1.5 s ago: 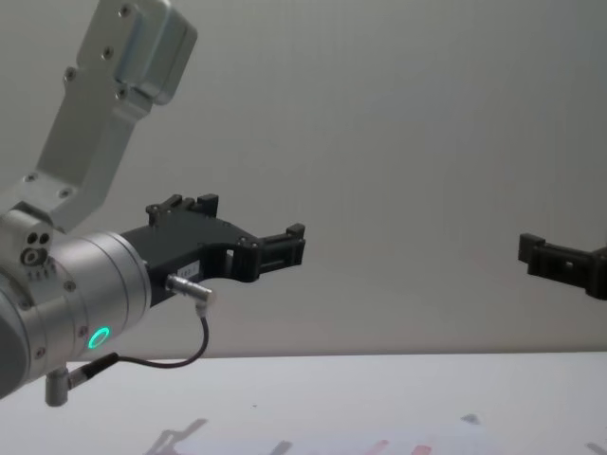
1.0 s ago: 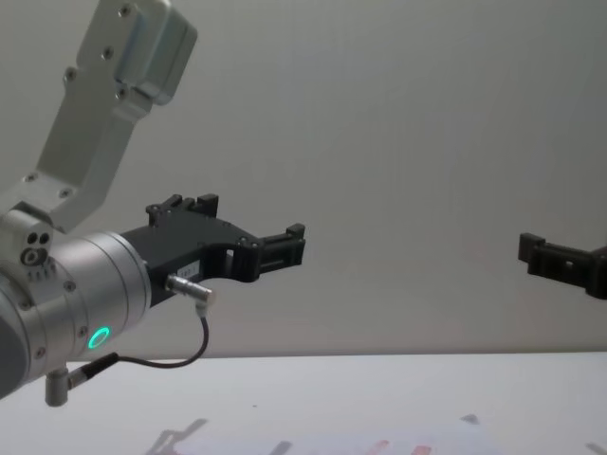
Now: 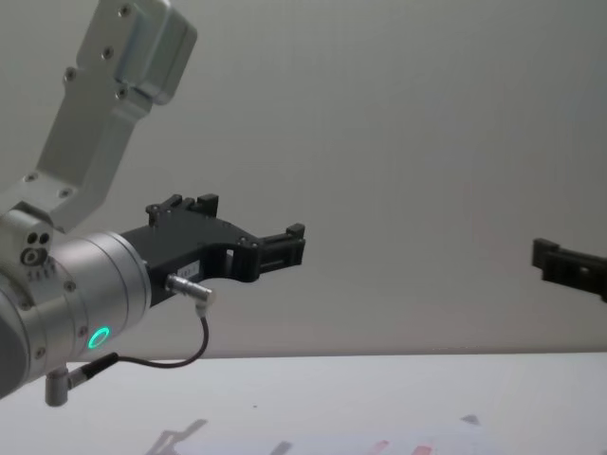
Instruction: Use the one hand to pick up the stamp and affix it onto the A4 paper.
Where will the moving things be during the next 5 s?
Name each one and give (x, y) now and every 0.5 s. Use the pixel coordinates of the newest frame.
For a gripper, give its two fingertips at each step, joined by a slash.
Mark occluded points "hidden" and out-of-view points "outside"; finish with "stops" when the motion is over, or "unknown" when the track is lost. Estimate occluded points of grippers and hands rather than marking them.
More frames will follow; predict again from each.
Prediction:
wooden block stamp: hidden hidden hidden hidden hidden hidden hidden hidden (586, 398) (484, 386) hidden
right gripper: (539, 253)/(605, 226) outside outside outside outside outside outside outside (585, 419)/(605, 409) (482, 404)/(514, 396) outside

